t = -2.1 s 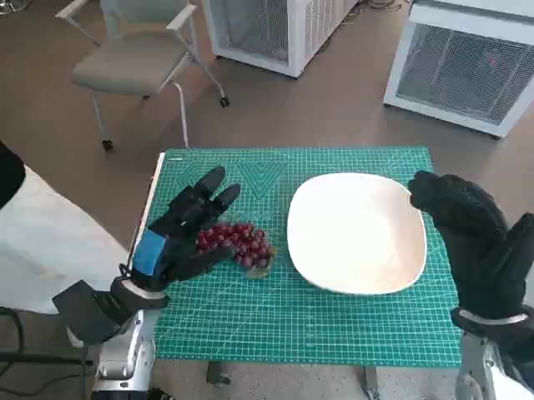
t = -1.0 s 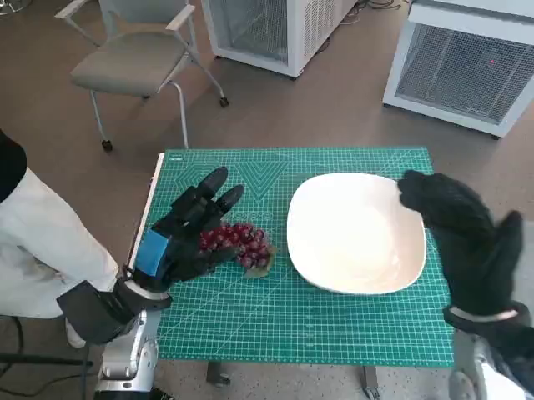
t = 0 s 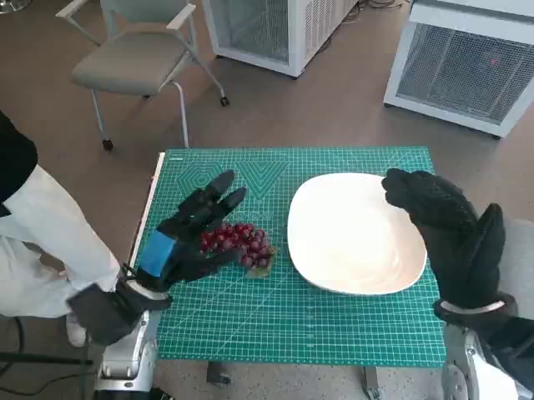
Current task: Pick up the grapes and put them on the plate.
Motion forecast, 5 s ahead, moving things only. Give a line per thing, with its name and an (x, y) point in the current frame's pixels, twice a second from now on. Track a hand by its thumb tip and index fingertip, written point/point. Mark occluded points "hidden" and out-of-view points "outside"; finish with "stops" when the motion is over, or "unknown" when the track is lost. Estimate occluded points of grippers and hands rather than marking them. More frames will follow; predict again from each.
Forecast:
left black-gloved robot hand: (239, 252)/(244, 191) (244, 269)/(254, 197) (242, 278)/(263, 206) (240, 272)/(262, 207) (237, 262)/(255, 208) (236, 259)/(254, 216) (235, 257)/(253, 220) (233, 255)/(252, 221) (232, 253)/(252, 221) (231, 251)/(252, 222) (232, 245)/(253, 218)
right black-gloved robot hand: (494, 206)/(390, 173) (499, 207)/(393, 172) (500, 207)/(394, 172) (503, 209)/(397, 173) (505, 209)/(399, 173) (507, 210)/(400, 173) (508, 210)/(401, 173) stops

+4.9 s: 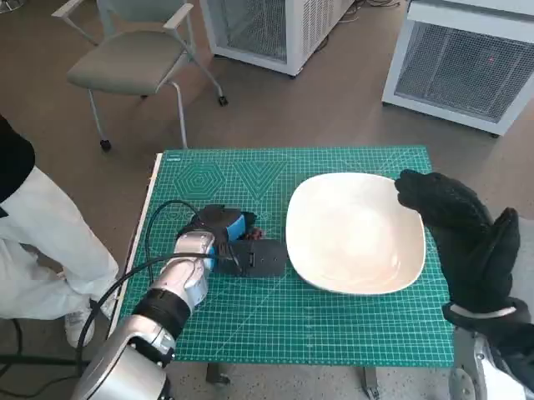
bunch of red grapes: (238, 244) (239, 229) (245, 214) (244, 207) (270, 207) (325, 190) (345, 193) (358, 203) (373, 218) (357, 234) (345, 241)
left black-gloved robot hand: (231, 249)/(252, 221) (236, 230)/(257, 205) (238, 215)/(259, 186) (236, 209)/(259, 179) (260, 206)/(281, 180) (316, 189)/(346, 164) (336, 190)/(369, 164) (348, 197)/(383, 170) (365, 209)/(407, 182) (357, 220)/(411, 180) (352, 219)/(406, 162)
right black-gloved robot hand: (511, 211)/(404, 174) (513, 209)/(406, 173) (516, 208)/(408, 172) (516, 208)/(408, 171) (515, 207)/(407, 169) (523, 211)/(413, 171) (527, 216)/(418, 173) (530, 221)/(422, 175) (532, 225)/(424, 177) stops

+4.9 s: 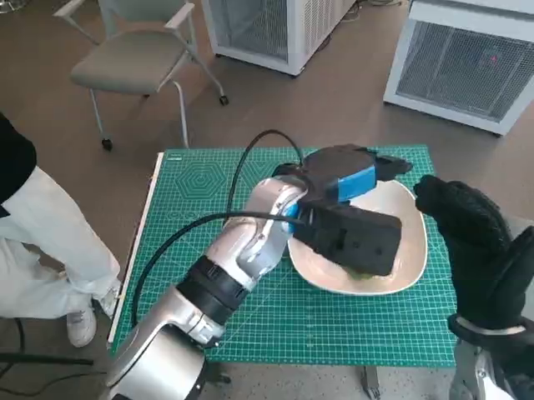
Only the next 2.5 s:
left black-gloved robot hand: (352, 222)/(411, 166) (345, 209)/(380, 147) (313, 209)/(321, 132) (265, 219)/(261, 153) (256, 231)/(251, 164) (246, 243)/(241, 176)
right black-gloved robot hand: (532, 228)/(426, 179) (531, 227)/(424, 179) (530, 226)/(421, 179) (529, 222)/(420, 178) (526, 220)/(419, 178) (524, 218)/(418, 178)

